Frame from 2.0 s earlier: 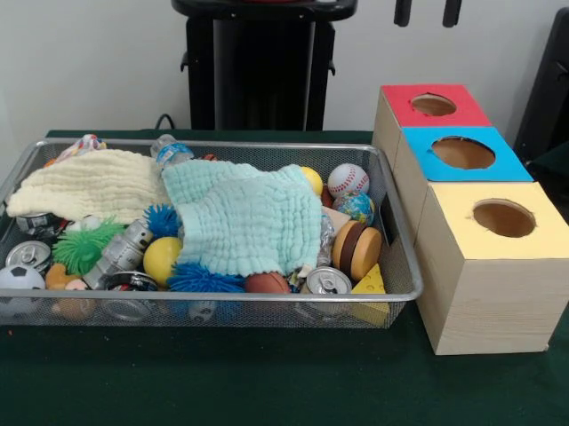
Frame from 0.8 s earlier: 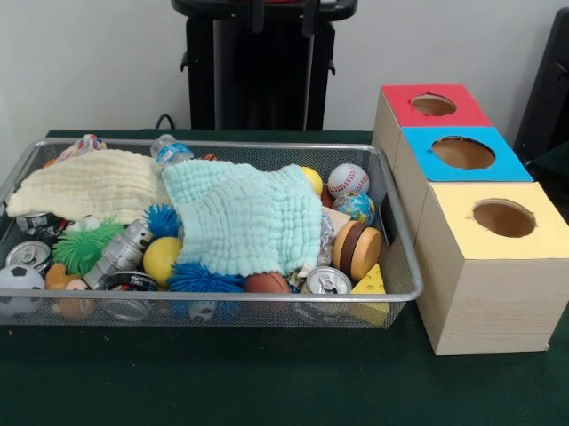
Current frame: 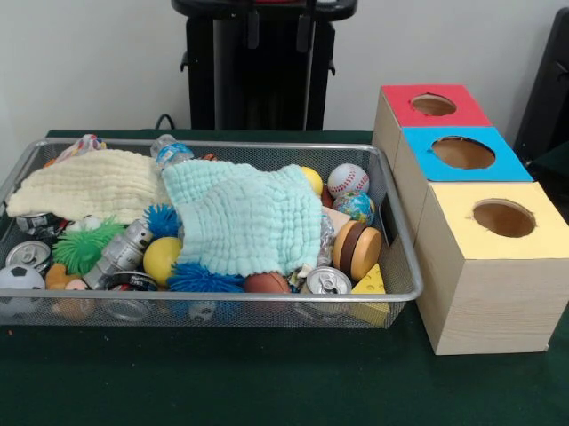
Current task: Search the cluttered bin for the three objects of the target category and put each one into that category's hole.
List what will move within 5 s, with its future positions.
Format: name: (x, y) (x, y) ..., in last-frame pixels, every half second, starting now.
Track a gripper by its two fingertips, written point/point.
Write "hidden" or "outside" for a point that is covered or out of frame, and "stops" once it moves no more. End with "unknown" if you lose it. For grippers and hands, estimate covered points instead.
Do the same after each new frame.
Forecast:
gripper: (271, 52)/(232, 49) (217, 57)/(178, 53) (181, 67)/(142, 63) (168, 72)/(129, 68) (164, 81)/(126, 78) (151, 90)/(114, 88) (150, 107)/(114, 107) (138, 123)/(103, 125) (108, 112)/(72, 114) (102, 114)/(65, 116) (109, 125)/(74, 128)

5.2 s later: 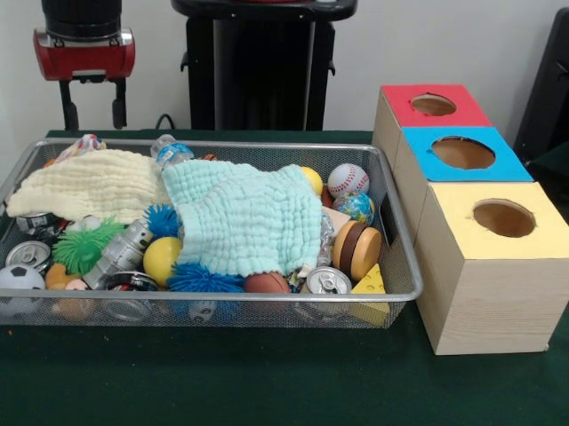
gripper: (110, 128)/(74, 131) (101, 141)/(67, 145) (103, 150)/(70, 155) (112, 162)/(80, 167) (104, 164)/(73, 169) (70, 152)/(36, 155) (62, 149)/(29, 152) (91, 153)/(60, 157) (96, 154)/(64, 158) (86, 147)/(56, 150) (97, 145)/(67, 149)

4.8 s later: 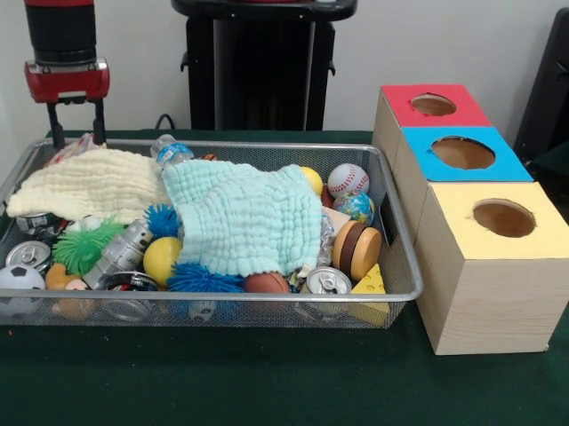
crumpled polka-dot paper: (78, 151) (84, 154) (93, 156) (76, 157) (67, 154) (62, 153) (62, 153) (63, 152) (68, 152) (73, 148) (94, 114)
gripper: (92, 144)/(62, 148) (116, 153)/(88, 158) (145, 166)/(119, 173) (124, 160)/(96, 166) (102, 151)/(73, 155) (92, 147)/(62, 151) (93, 147)/(63, 151) (93, 149)/(69, 153) (81, 151)/(81, 151) (82, 145)/(82, 145) (97, 99)/(97, 99)

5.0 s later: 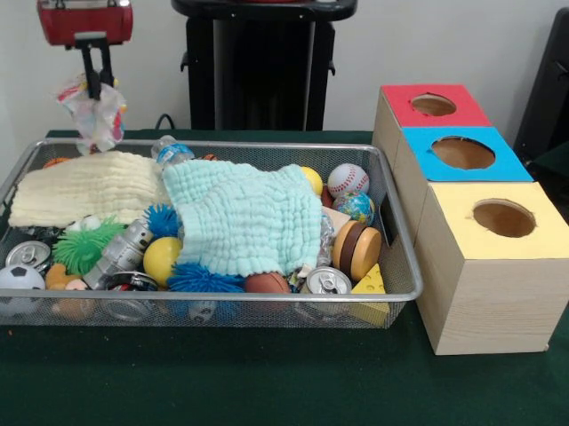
crumpled polka-dot paper: (94, 114) (185, 101) (261, 87) (287, 87) (314, 88) (338, 88) (350, 79) (344, 80) (341, 81) (370, 79) (435, 76)
gripper: (97, 99)/(97, 99) (192, 72)/(192, 72) (270, 62)/(270, 62) (296, 66)/(296, 66) (324, 69)/(324, 69) (349, 67)/(349, 67) (360, 59)/(360, 59) (356, 60)/(356, 60) (351, 60)/(351, 60) (377, 56)/(377, 56) (448, 53)/(448, 53)

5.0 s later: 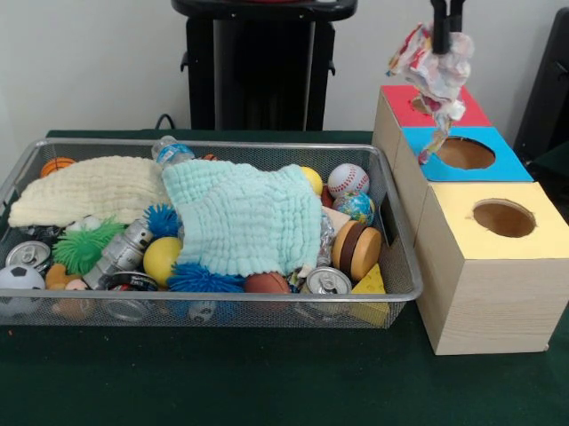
crumpled polka-dot paper: (435, 76) (445, 82) (424, 68) (347, 70) (266, 83) (279, 86) (293, 85) (297, 84) (297, 84) (293, 86) (291, 87)
gripper: (447, 53)/(447, 53) (457, 54)/(457, 54) (434, 37)/(434, 37) (355, 41)/(355, 41) (274, 54)/(274, 54) (285, 60)/(285, 60) (300, 61)/(300, 61) (305, 60)/(305, 60) (305, 60)/(305, 60) (301, 62)/(301, 62) (300, 62)/(300, 62)

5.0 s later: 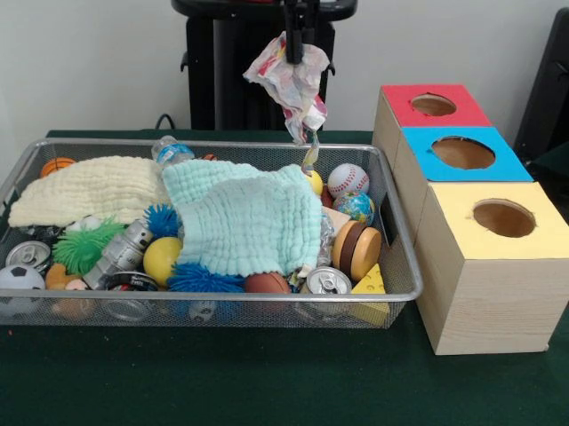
crumpled polka-dot paper: (291, 87) (284, 156) (295, 154) stops
gripper: (301, 62)/(297, 63) (310, 59)/(276, 65) (311, 59)/(278, 65) (315, 59)/(282, 65) (318, 58)/(285, 65) (318, 59)/(285, 65) (317, 59)/(284, 65) (312, 65)/(280, 71) (305, 90)/(276, 98) (305, 112)/(280, 122) (299, 116)/(273, 125)

